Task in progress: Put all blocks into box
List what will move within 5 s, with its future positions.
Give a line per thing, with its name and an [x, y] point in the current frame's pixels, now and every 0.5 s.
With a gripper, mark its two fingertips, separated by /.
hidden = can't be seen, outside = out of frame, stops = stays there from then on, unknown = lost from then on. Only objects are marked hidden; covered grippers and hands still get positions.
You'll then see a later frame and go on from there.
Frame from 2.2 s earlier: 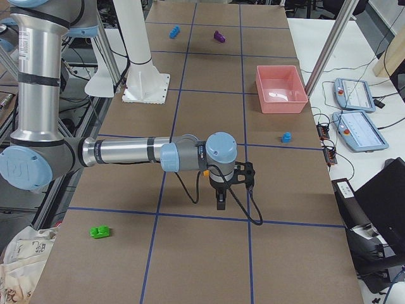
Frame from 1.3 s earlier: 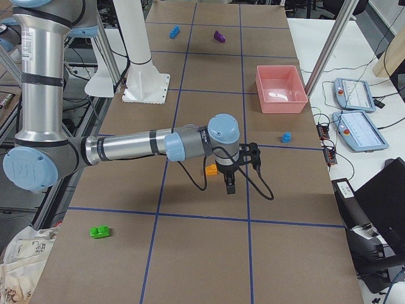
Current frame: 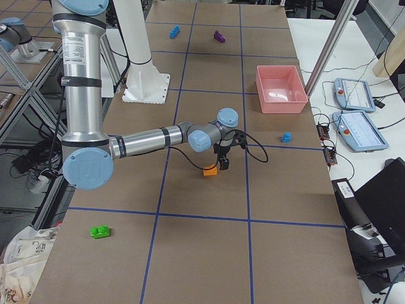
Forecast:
orange block: [210, 170] [210, 169] [210, 169] [224, 136] [239, 104] [254, 84] [266, 71] [267, 79] [267, 87] [268, 93] [270, 93]
robot's left gripper: outside/[232, 1] outside/[232, 1] outside/[232, 1] [234, 2]/[230, 7] [229, 13]/[224, 18] [224, 23]/[219, 27] [222, 30]/[216, 34] [221, 33]/[216, 38] [221, 34]/[215, 39] stops
robot's right gripper: [214, 157]/[219, 172] [211, 164]/[215, 178] [212, 165]/[214, 170] [222, 140]/[223, 145] [242, 99]/[243, 105] [258, 72]/[257, 77] [271, 68]/[271, 72] [277, 69]/[277, 74] [273, 77]/[274, 81] [269, 81]/[270, 87] [273, 69]/[275, 80]

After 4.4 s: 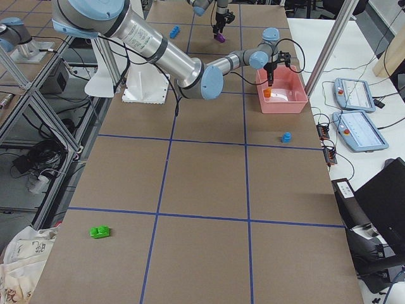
purple block: [220, 37] [220, 35] [220, 32] [222, 30] [231, 24] [241, 22] [257, 27] [275, 35] [286, 42] [289, 49] [285, 63]
robot's left gripper: [220, 35]/[215, 39] [219, 37]/[217, 39] [219, 37]/[217, 39] [220, 31]/[218, 33] [229, 26]/[228, 27] [243, 23]/[243, 24] [264, 27]/[265, 28] [280, 37]/[282, 39] [288, 44]/[289, 45] [287, 51]/[289, 53] [284, 56]/[286, 58]
robot's right gripper: [270, 81]/[270, 86] [271, 72]/[273, 83] [281, 62]/[281, 74] [287, 56]/[288, 68] [286, 79]/[291, 90] [282, 102]/[290, 112] [287, 120]/[295, 130] [286, 128]/[295, 138] [282, 130]/[290, 139] [285, 133]/[291, 142] [288, 136]/[290, 140]

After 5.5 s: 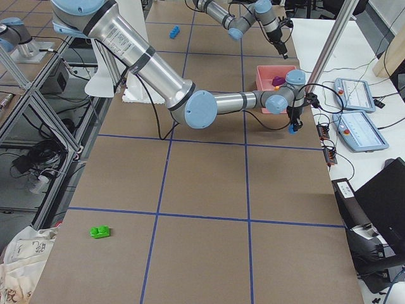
small blue block: [292, 129] [291, 108] [285, 87] [281, 90] [279, 100] hidden hidden hidden hidden hidden hidden
robot's left gripper: [281, 55]/[286, 59] [276, 48]/[281, 53] [264, 31]/[266, 39] [242, 23]/[241, 31] [224, 17]/[222, 25] [209, 13]/[209, 20] [198, 11]/[198, 17] [192, 13]/[195, 19] [186, 24]/[191, 30] [182, 26]/[187, 32] [179, 25]/[186, 31]
robot's right gripper: [294, 122]/[297, 127] [297, 95]/[299, 99] [288, 79]/[289, 83] [281, 82]/[282, 86] [281, 79]/[284, 88] [281, 72]/[283, 84] [275, 78]/[277, 90] [271, 88]/[274, 101] [262, 107]/[265, 122] [252, 110]/[255, 125] [246, 110]/[250, 125]

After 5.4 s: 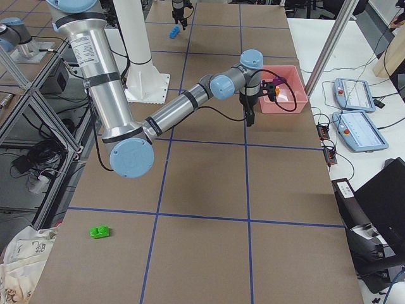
long blue block: [174, 32] [174, 32] [174, 32] [174, 31] [174, 31] [174, 30] [174, 27] [178, 29] [183, 31] [190, 33] [199, 34]
robot's left gripper: [176, 27]/[183, 33] [174, 29]/[180, 34] [173, 28]/[180, 34] [172, 30]/[178, 34] [173, 31]/[177, 35] [175, 29]/[177, 31] [175, 28]/[178, 29] [176, 32]/[179, 33] [183, 36]/[186, 35] [189, 35]/[193, 35] [200, 38]/[204, 37]
robot's right gripper: [246, 111]/[249, 126] [245, 111]/[249, 126] [245, 112]/[248, 127] [243, 113]/[247, 128] [243, 113]/[247, 128] [242, 113]/[245, 128] [236, 121]/[240, 136] [233, 130]/[236, 146] [222, 152]/[226, 168] [189, 175]/[191, 193] [158, 190]/[158, 210]

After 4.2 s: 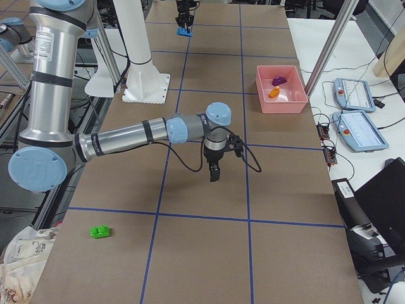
long blue block: [185, 32] [194, 33] [203, 35] [213, 38] [218, 42] [223, 45] [227, 48] [229, 50] [240, 55] [263, 63] [276, 73]
robot's left gripper: [185, 36]/[189, 35] [193, 36]/[197, 35] [205, 39]/[209, 38] [217, 44]/[221, 42] [224, 50]/[229, 49] [226, 51]/[231, 50] [227, 51]/[231, 50] [227, 52]/[232, 50] [240, 58]/[245, 56] [261, 64]/[265, 62] [278, 66]/[282, 64]
robot's right gripper: [210, 163]/[213, 180] [174, 182]/[176, 201] [145, 196]/[145, 216] [120, 207]/[121, 228] [109, 216]/[110, 239] [108, 214]/[108, 236] [109, 213]/[108, 236] [112, 215]/[112, 237] [110, 215]/[110, 238] stops

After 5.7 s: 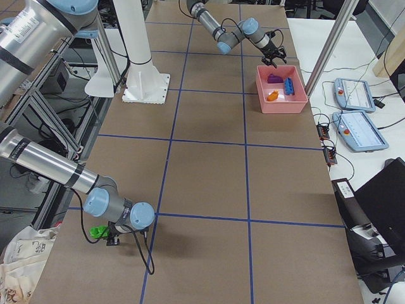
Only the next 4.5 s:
robot's left gripper: [275, 69]/[288, 62] [275, 68]/[288, 62] [275, 68]/[288, 62] [274, 69]/[287, 62] [273, 69]/[286, 62] [272, 69]/[285, 62] [272, 67]/[285, 60] [271, 66]/[285, 59] [271, 65]/[285, 59] [270, 62]/[283, 55]
robot's right gripper: [107, 220]/[106, 237] [110, 219]/[109, 236] [114, 217]/[113, 238] [108, 223]/[107, 244] [108, 222]/[107, 242] [106, 222]/[105, 242] [103, 226]/[102, 239] [97, 228]/[97, 236] [89, 225]/[89, 233] [114, 220]/[113, 228]

